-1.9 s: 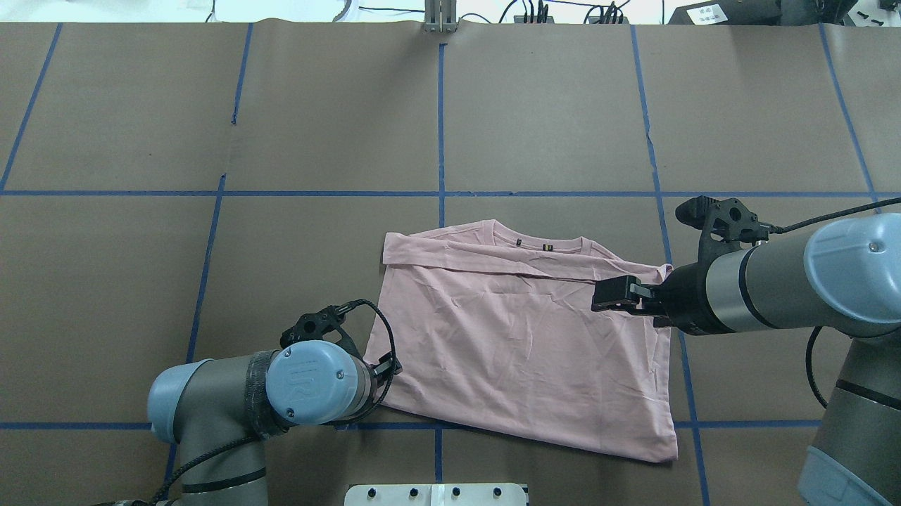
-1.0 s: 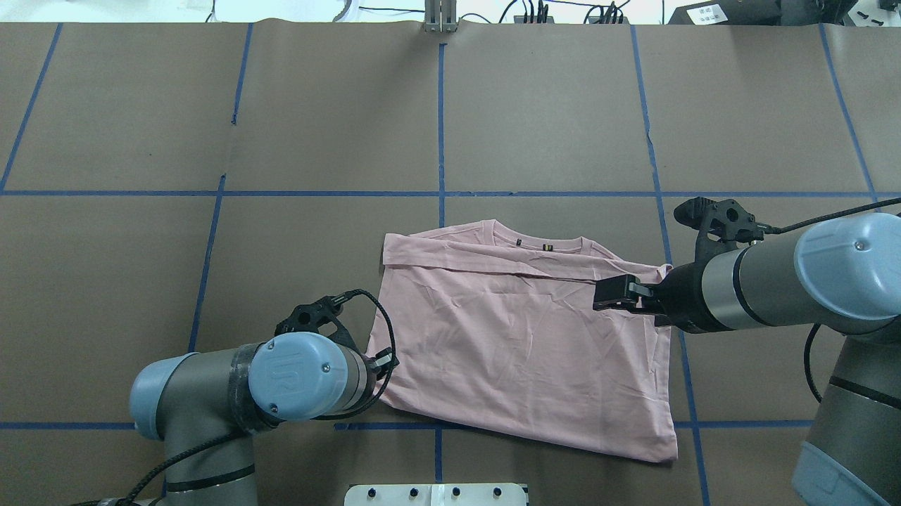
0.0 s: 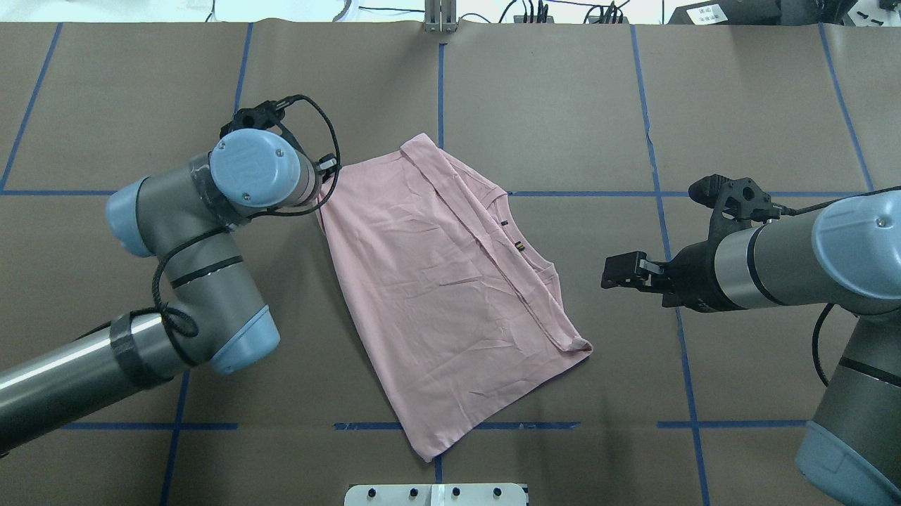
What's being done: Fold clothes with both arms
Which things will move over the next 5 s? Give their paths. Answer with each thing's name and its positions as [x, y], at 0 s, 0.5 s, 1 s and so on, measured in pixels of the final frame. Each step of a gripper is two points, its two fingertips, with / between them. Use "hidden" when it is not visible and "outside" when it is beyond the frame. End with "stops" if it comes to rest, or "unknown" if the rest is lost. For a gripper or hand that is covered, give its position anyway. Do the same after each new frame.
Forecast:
pink T-shirt: [443, 290] [426, 247] [418, 228] stops
robot's left gripper: [312, 185]/[314, 184] [356, 107]/[357, 107] [364, 84]/[367, 82] [345, 74]/[361, 68] [313, 121]/[357, 105] [289, 229]/[334, 201] [306, 323]/[349, 290] [297, 338]/[339, 305] [295, 347]/[337, 315] [310, 340]/[328, 327] [322, 336]/[324, 335]
robot's right gripper: [605, 282]/[661, 299] [609, 272]/[664, 290] [602, 264]/[657, 282] [592, 258]/[647, 276] stops

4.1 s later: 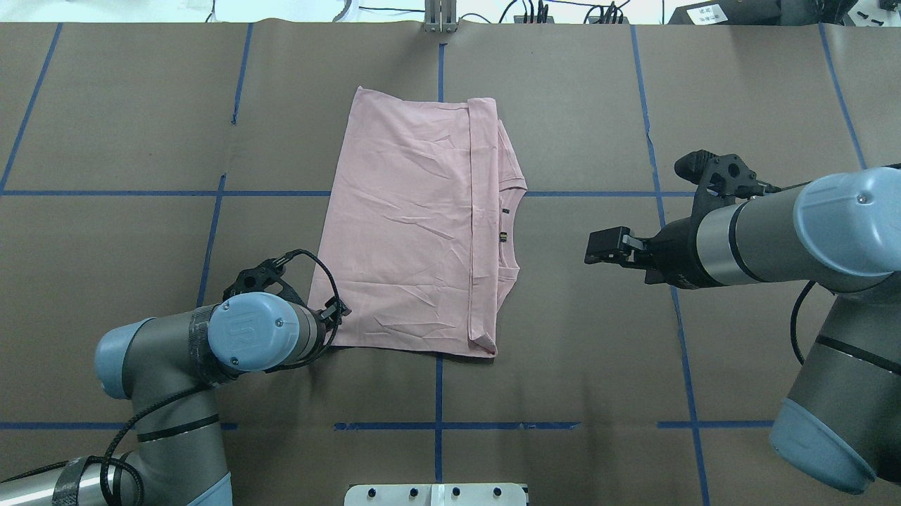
robot's left gripper: [297, 347]/[336, 317] [317, 337]/[323, 332] [325, 336]/[326, 335] stops
robot's right gripper: [588, 257]/[644, 276] [589, 258]/[644, 276] [585, 259]/[641, 278] [525, 283]/[577, 312] [472, 297]/[521, 330] [459, 302]/[504, 335] [459, 315]/[503, 346] [463, 321]/[507, 351] [466, 324]/[509, 353] [469, 328]/[501, 349] [474, 332]/[492, 343]

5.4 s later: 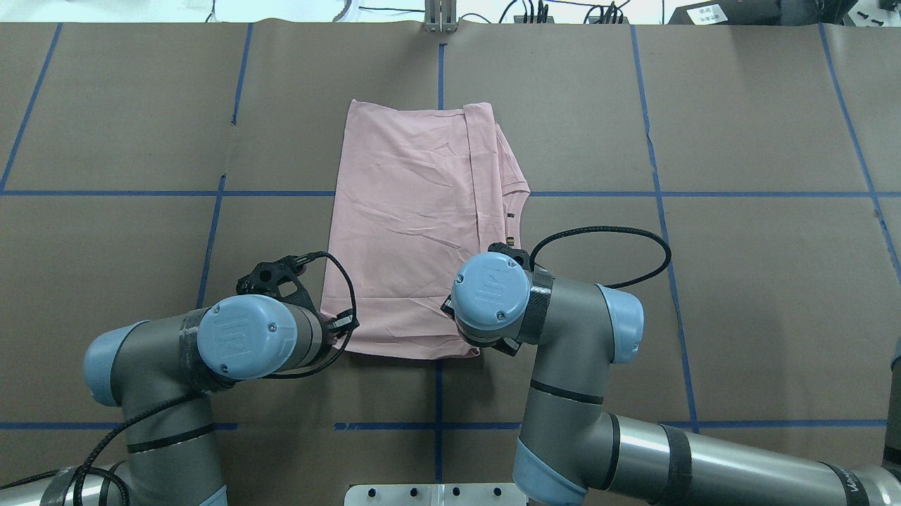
pink T-shirt: [424, 232] [424, 233] [431, 259] [436, 264] [438, 248] [440, 237] [438, 218] [437, 202] [438, 193] stops
robot's left gripper: [329, 337]/[331, 336] [336, 336]/[338, 335] [349, 359]/[351, 358] [360, 379]/[362, 379] [354, 329]/[356, 328] [360, 295]/[362, 294] [366, 219]/[367, 218] [327, 121]/[336, 113] [305, 120]/[345, 90] [264, 105]/[309, 82] [67, 44]/[125, 40]
robot's right gripper: [478, 334]/[481, 335] [477, 331]/[480, 333] [494, 356]/[497, 358] [496, 356]/[499, 357] [504, 309]/[507, 310] [490, 272]/[492, 274] [482, 200]/[484, 202] [484, 131]/[493, 139] [495, 85]/[532, 113] [576, 44]/[622, 65] [798, 12]/[860, 9]

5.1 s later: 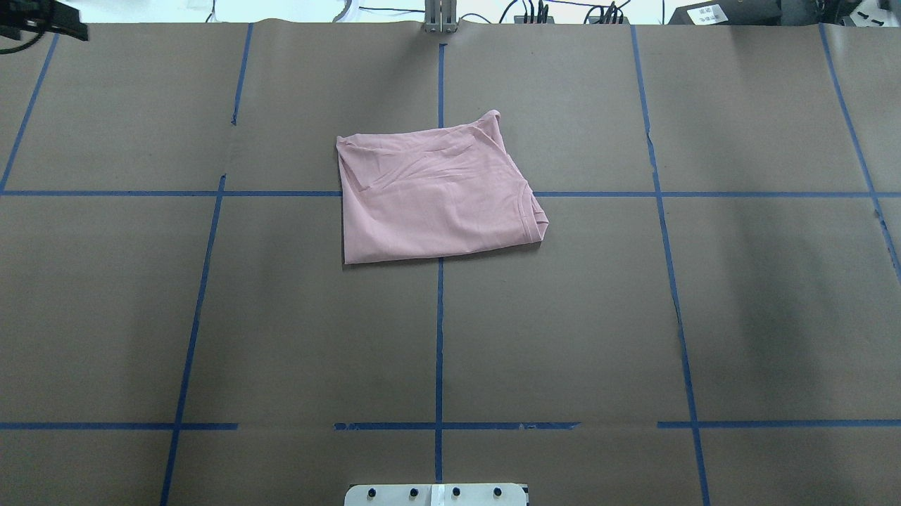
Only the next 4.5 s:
robot's left gripper: [12, 28]/[75, 31] outside outside outside outside outside outside outside outside outside
robot's right gripper: [857, 12]/outside outside outside outside outside outside outside stops

